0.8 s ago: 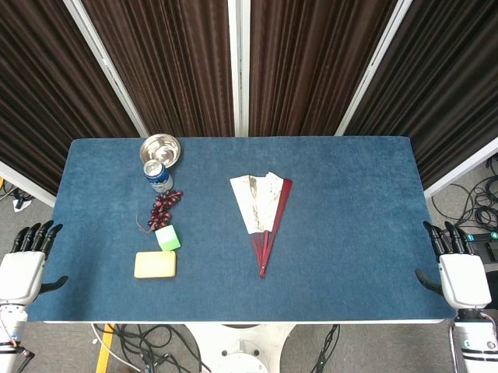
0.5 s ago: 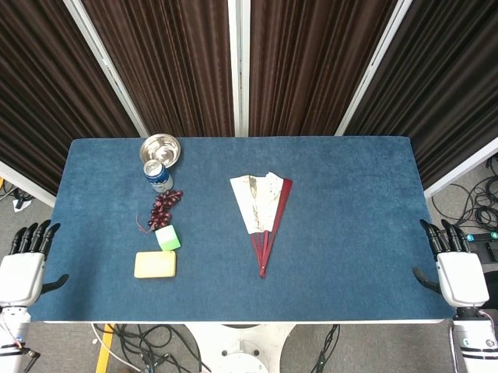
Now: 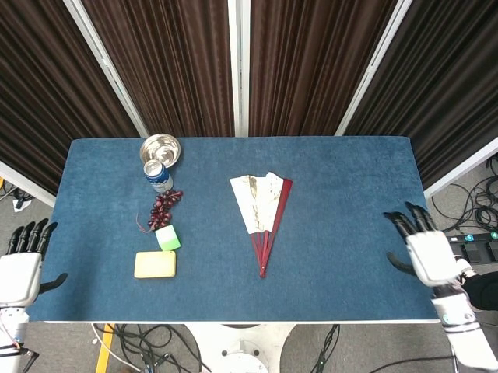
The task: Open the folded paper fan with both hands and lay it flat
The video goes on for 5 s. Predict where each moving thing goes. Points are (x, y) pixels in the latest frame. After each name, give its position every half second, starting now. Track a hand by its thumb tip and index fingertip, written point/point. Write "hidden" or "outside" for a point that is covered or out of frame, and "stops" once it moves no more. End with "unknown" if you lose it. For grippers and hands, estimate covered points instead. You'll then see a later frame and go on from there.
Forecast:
paper fan with red ribs: (261, 210) (261, 210) (261, 210) (261, 210) (258, 207) (259, 206) (264, 207) (258, 213) (233, 222) (217, 223) (213, 224)
left robot hand: (67, 274)/(57, 223) (65, 271)/(55, 220) (68, 272)/(58, 220) (71, 275)/(59, 223) (72, 275)/(60, 223) (78, 268)/(66, 216) (111, 249)/(100, 195) (155, 236)/(148, 183) (195, 237)/(199, 189) (199, 237)/(218, 198) (197, 233)/(215, 210)
right robot hand: (387, 253)/(384, 214) (311, 223)/(300, 202) (286, 225)/(274, 206) (277, 224)/(265, 211) (270, 223)/(261, 212) (265, 216)/(257, 207) (273, 211)/(264, 202) (271, 212)/(261, 203) (248, 219)/(237, 210) (233, 219)/(222, 209) (231, 218)/(221, 208)

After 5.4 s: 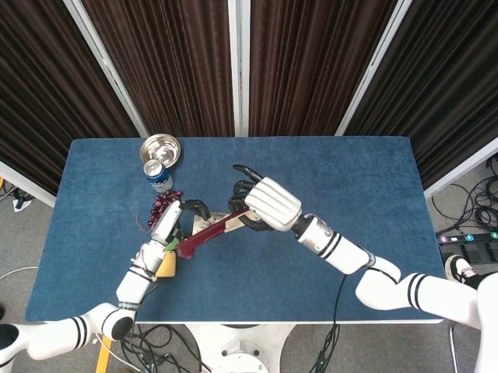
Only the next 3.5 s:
paper fan with red ribs: (219, 223) (239, 211) (253, 204) (262, 200) (265, 205) (268, 211) (271, 218) (271, 218)
left robot hand: (193, 235)/(208, 218) (177, 230)/(183, 216) (169, 229)/(173, 215) (166, 228)/(170, 214) (173, 228)/(177, 203) (176, 231)/(181, 186) (159, 231)/(159, 182) (113, 232)/(103, 181)
right robot hand: (240, 217)/(231, 207) (275, 212)/(266, 203) (298, 220)/(288, 209) (314, 227)/(304, 216) (319, 226)/(307, 207) (329, 238)/(310, 198) (348, 251)/(333, 207) (381, 241)/(377, 200)

